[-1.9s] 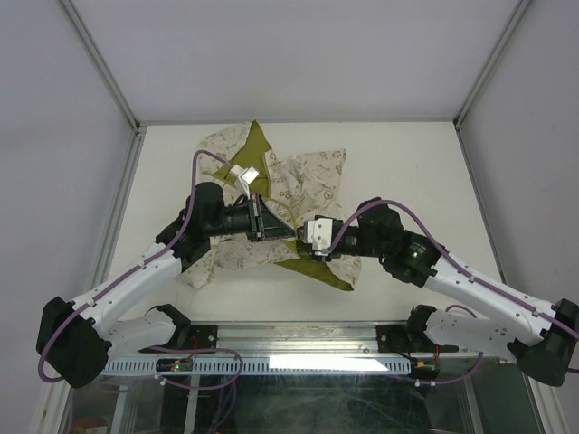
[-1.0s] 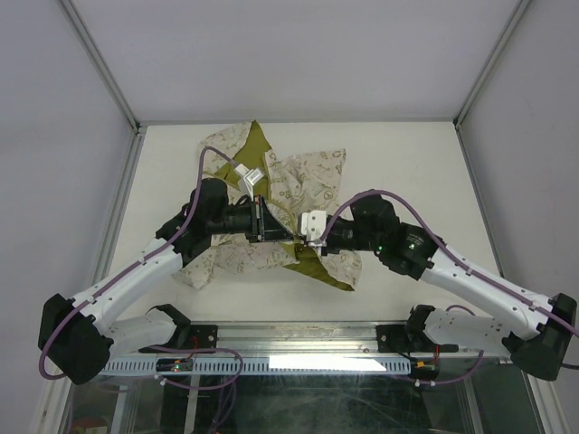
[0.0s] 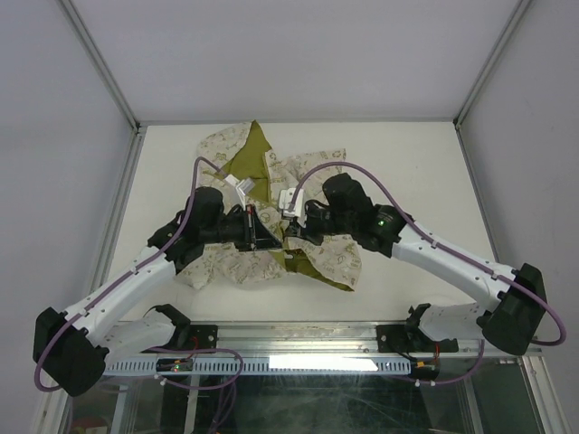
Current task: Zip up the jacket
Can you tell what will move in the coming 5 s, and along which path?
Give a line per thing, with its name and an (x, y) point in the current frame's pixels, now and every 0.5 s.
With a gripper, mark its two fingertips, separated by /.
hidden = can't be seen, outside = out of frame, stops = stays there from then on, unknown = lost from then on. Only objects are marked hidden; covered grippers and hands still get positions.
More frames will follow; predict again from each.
cream patterned jacket with olive lining: (270, 214) (269, 215) (269, 215) (269, 215) (269, 215) (270, 215) (274, 216) (275, 223) (264, 232) stops
robot's left gripper: (281, 245)/(282, 245) (262, 245)/(271, 239) (247, 242)/(254, 230) (247, 250)/(256, 237) (257, 243)/(258, 242) (262, 250)/(263, 249) (251, 267)/(252, 267) (215, 257)/(217, 256) (214, 240)/(241, 231) (280, 239)/(304, 235) (287, 248)/(298, 247)
robot's right gripper: (286, 231)/(286, 231) (282, 228)/(282, 228) (266, 232)/(266, 232) (263, 234)/(263, 234) (262, 233)/(262, 233) (271, 216)/(271, 216) (318, 174)/(318, 174) (406, 118)/(406, 118) (321, 201)/(329, 198) (310, 217)/(317, 213) (300, 222)/(307, 219)

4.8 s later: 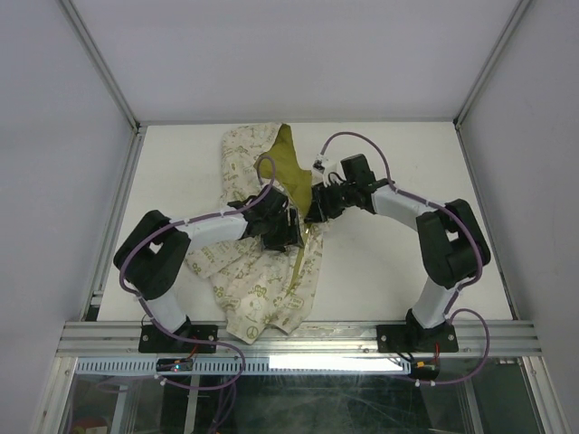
robot's left gripper: (284, 249)/(303, 246) (287, 249)/(290, 249) (275, 247)/(276, 247) (270, 245)/(271, 246) (250, 222)/(274, 225) (258, 235)/(273, 234) (261, 187)/(262, 187) (245, 210)/(245, 210) (240, 231)/(241, 232) stops
robot's right gripper: (305, 221)/(312, 217) (293, 231)/(298, 227) (282, 241)/(285, 236) (276, 237)/(276, 237) (278, 211)/(278, 211) (273, 209)/(274, 209) (287, 181)/(288, 180) (307, 199)/(310, 194) (288, 214)/(289, 212) (283, 202)/(284, 198) (278, 224)/(278, 221)

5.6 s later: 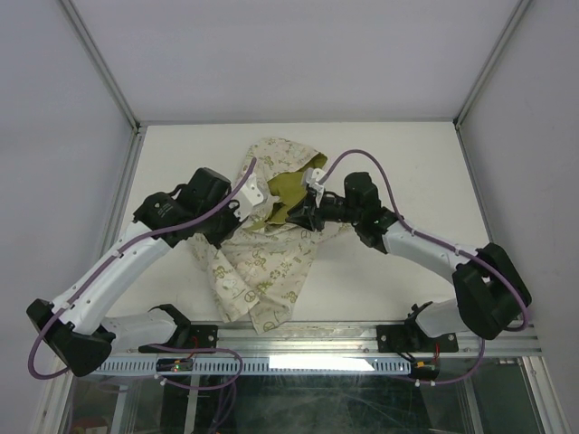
cream patterned jacket with olive lining: (266, 232) (265, 232) (264, 234) (262, 236) (262, 236) (263, 236) (265, 237) (269, 237) (280, 238) (300, 232) (321, 225)
robot's left gripper: (231, 235)/(231, 235) (231, 231)/(231, 232) (231, 232)/(231, 233) (231, 232)/(231, 233) (232, 231)/(233, 232) (228, 232)/(229, 233) (228, 230)/(228, 231) (231, 225)/(232, 226) (234, 219)/(234, 220) (236, 215)/(237, 216) (236, 194)/(247, 207)
robot's right gripper: (285, 219)/(286, 214) (270, 222)/(271, 219) (261, 232)/(262, 222) (260, 242)/(259, 231) (258, 243)/(257, 234) (257, 237)/(254, 231) (251, 229)/(251, 226) (265, 207)/(265, 207) (318, 178)/(318, 178) (367, 161)/(367, 161) (407, 139)/(412, 138)

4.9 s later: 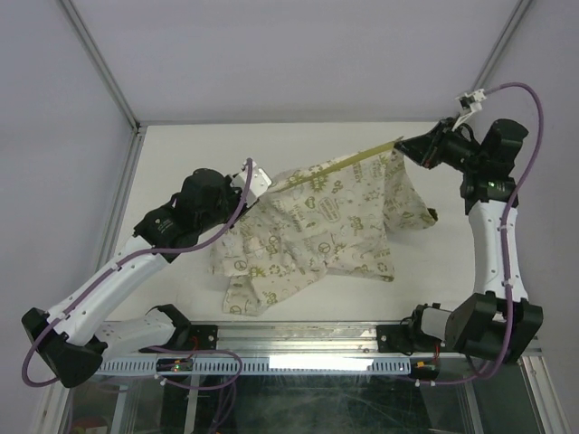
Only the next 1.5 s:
cream patterned jacket with olive lining: (321, 223) (319, 238) stops
robot's left gripper: (242, 195)/(247, 202) (208, 182)/(240, 204) (140, 180)/(183, 184) (138, 183)/(179, 183)
robot's right gripper: (397, 143)/(399, 142) (408, 151)/(440, 146) (433, 180)/(473, 183) (438, 183)/(479, 188)

